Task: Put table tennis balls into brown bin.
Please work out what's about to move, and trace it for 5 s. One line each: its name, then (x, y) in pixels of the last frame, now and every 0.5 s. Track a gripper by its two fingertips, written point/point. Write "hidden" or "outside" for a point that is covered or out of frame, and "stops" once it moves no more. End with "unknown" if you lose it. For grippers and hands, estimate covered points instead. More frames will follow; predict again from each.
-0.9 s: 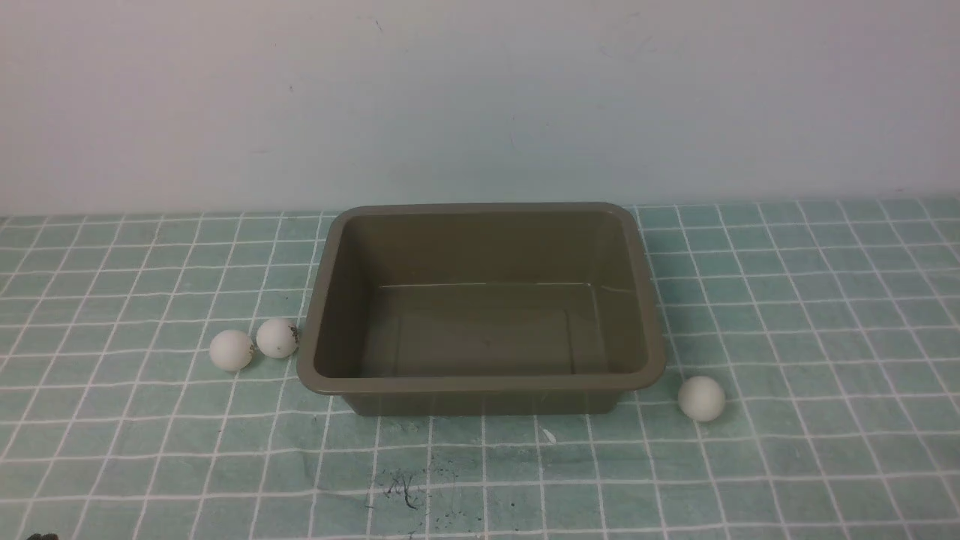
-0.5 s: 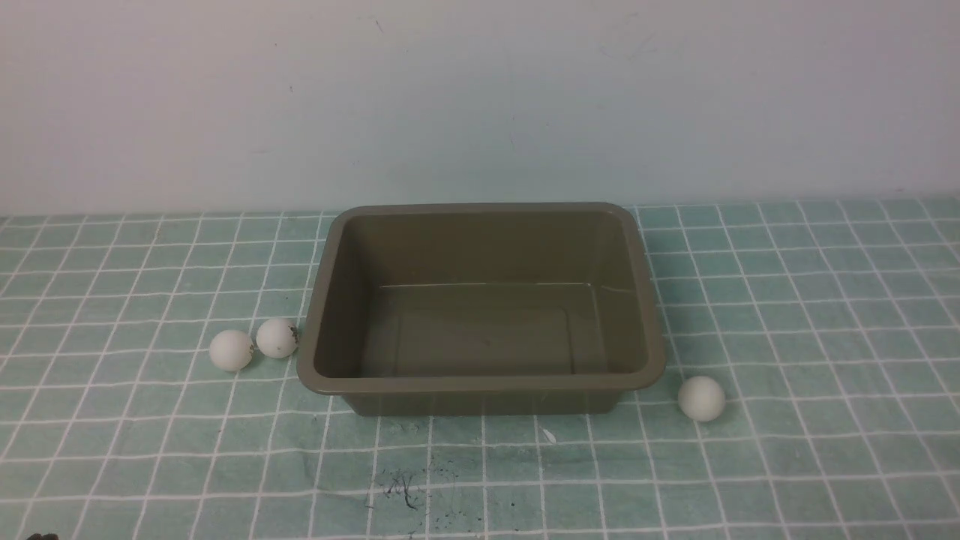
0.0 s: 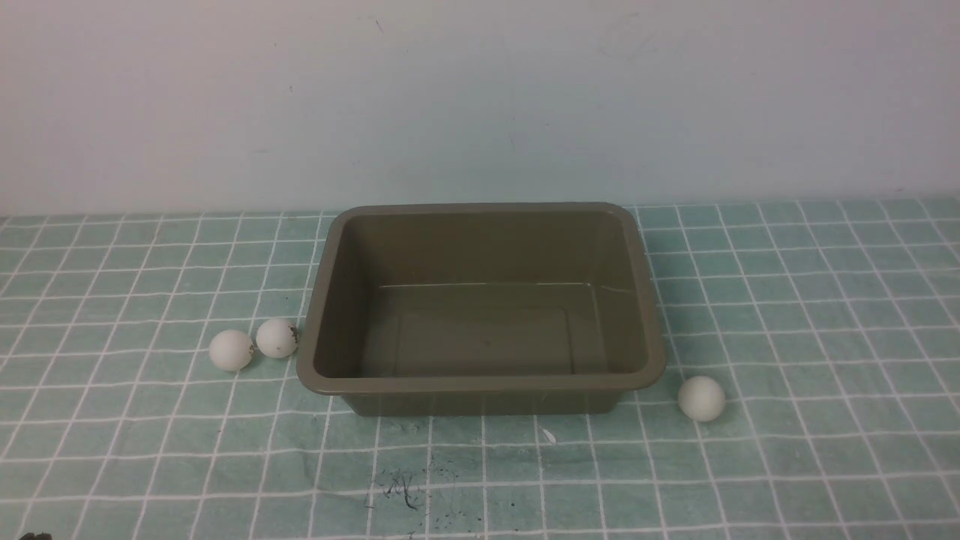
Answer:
white table tennis ball: (231, 349) (231, 349) (231, 349) (231, 349) (231, 349) (207, 354) (350, 362) (460, 372) (512, 380) (554, 377) (554, 382)
white table tennis ball: (276, 337) (276, 337) (276, 337) (276, 337) (276, 337) hidden hidden hidden hidden (331, 326) hidden
white table tennis ball: (701, 397) (701, 397) (701, 397) (701, 397) (701, 397) (701, 397) (701, 397) (711, 393) (688, 360) (593, 298) (578, 284)
brown plastic bin: (482, 307) (482, 307) (482, 307) (482, 307) (482, 307) (482, 307) (482, 307) (482, 307) (491, 307) (513, 306) (518, 306)
robot's left gripper: outside outside (68, 353)/(68, 353) (182, 350)/(182, 350) (200, 318)/(246, 324) (200, 350)/(236, 356) (353, 230)/(388, 239) (304, 193)/(330, 199) (247, 305)/(251, 305) (294, 303)/(345, 314) (284, 273)/(317, 280)
robot's right gripper: outside outside outside outside (955, 393)/(955, 393) (957, 389)/(957, 389) (808, 382)/(819, 382) (675, 395)/(732, 384) (677, 286)/(719, 281) (565, 216)/(631, 210) (662, 150)/(718, 139)

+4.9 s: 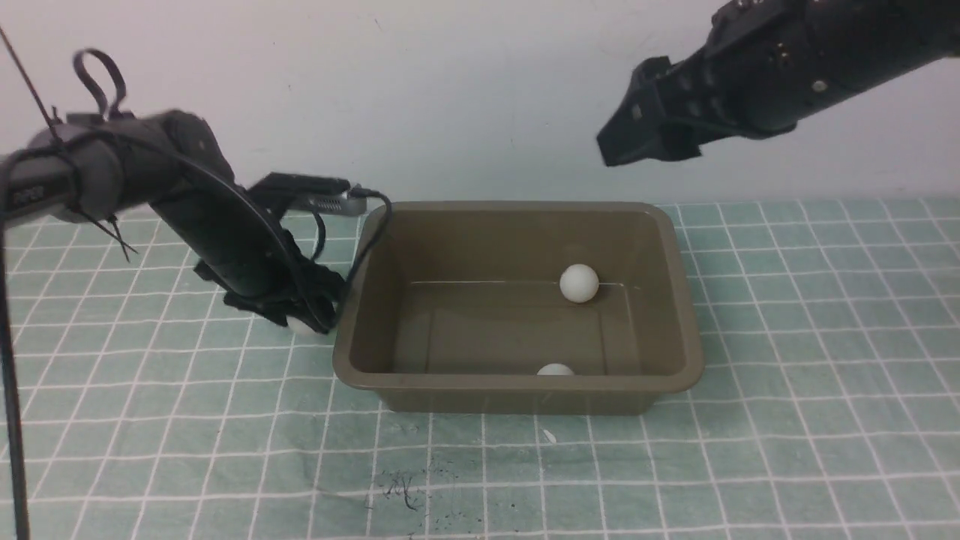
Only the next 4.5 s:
white table tennis ball: hidden (466, 337) (505, 350) (524, 357) stops
white table tennis ball: (579, 283) (573, 285) (561, 287) (547, 289) stops
robot's left gripper: (297, 317)/(328, 324) (430, 248)/(467, 264) (349, 156)/(352, 157) (157, 233)/(157, 233) outside outside stops
robot's right gripper: (619, 142)/(681, 132) outside outside outside outside outside outside outside outside outside

